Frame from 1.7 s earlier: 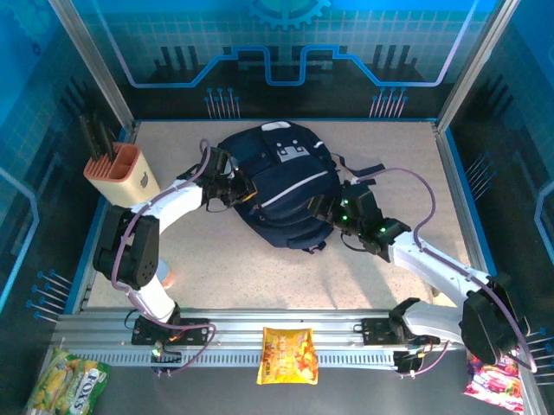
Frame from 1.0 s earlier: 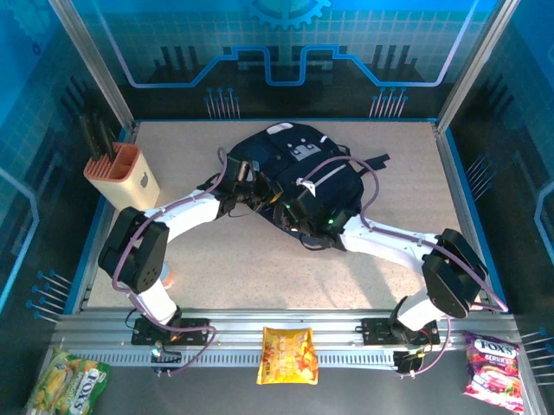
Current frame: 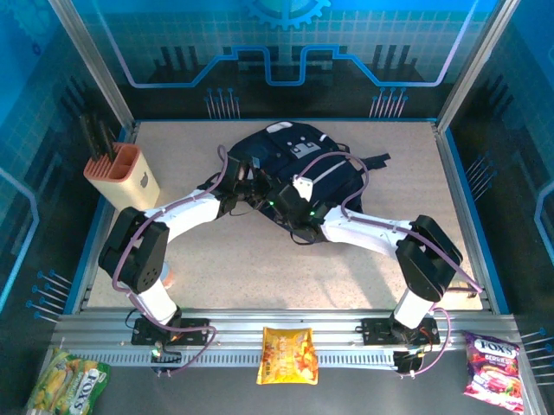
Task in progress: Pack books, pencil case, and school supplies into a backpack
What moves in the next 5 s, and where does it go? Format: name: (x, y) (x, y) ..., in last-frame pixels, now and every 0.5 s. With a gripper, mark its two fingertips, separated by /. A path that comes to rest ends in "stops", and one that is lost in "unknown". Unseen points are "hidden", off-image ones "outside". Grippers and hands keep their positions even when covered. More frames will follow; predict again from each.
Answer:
navy blue backpack: (299, 179) (299, 179) (299, 179) (299, 179) (299, 179) (295, 179) (292, 178) stops
left gripper: (278, 199)/(281, 195) (278, 199)/(282, 195) (279, 199)/(282, 195) (279, 198)/(282, 194) (279, 198)/(282, 194) (272, 195)/(275, 190) (265, 190)/(267, 186) (239, 201)/(250, 185) (258, 214)/(270, 197) (270, 211)/(277, 200) (270, 204)/(274, 199)
right gripper: (271, 204)/(274, 201) (282, 211)/(285, 207) (287, 216)/(294, 205) (272, 209)/(278, 200) (271, 206)/(274, 202) (295, 209)/(297, 205) (316, 215)/(319, 201) (293, 222)/(293, 204) (298, 223)/(298, 206) (296, 222)/(295, 207) (294, 222)/(294, 207)

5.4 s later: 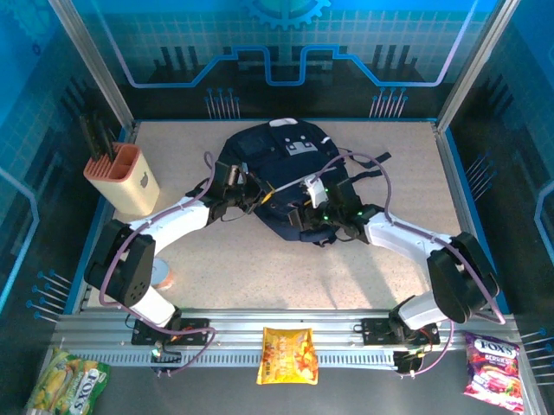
left gripper: (268, 201)/(272, 196) (268, 201)/(272, 196) (268, 201)/(271, 196) (258, 199)/(262, 194) (239, 195)/(243, 191) (238, 198)/(241, 193) (236, 200)/(239, 196) (233, 204)/(239, 196) (206, 194)/(227, 186) (160, 190)/(201, 190) (150, 207)/(199, 200)
right gripper: (291, 220)/(292, 206) (290, 214)/(290, 208) (314, 210)/(314, 205) (317, 214)/(317, 209) (296, 226)/(296, 221) (295, 225)/(295, 220) (294, 225)/(295, 219) (296, 221)/(297, 214) (327, 204)/(350, 199) (369, 195)/(422, 204) (371, 203)/(423, 210)

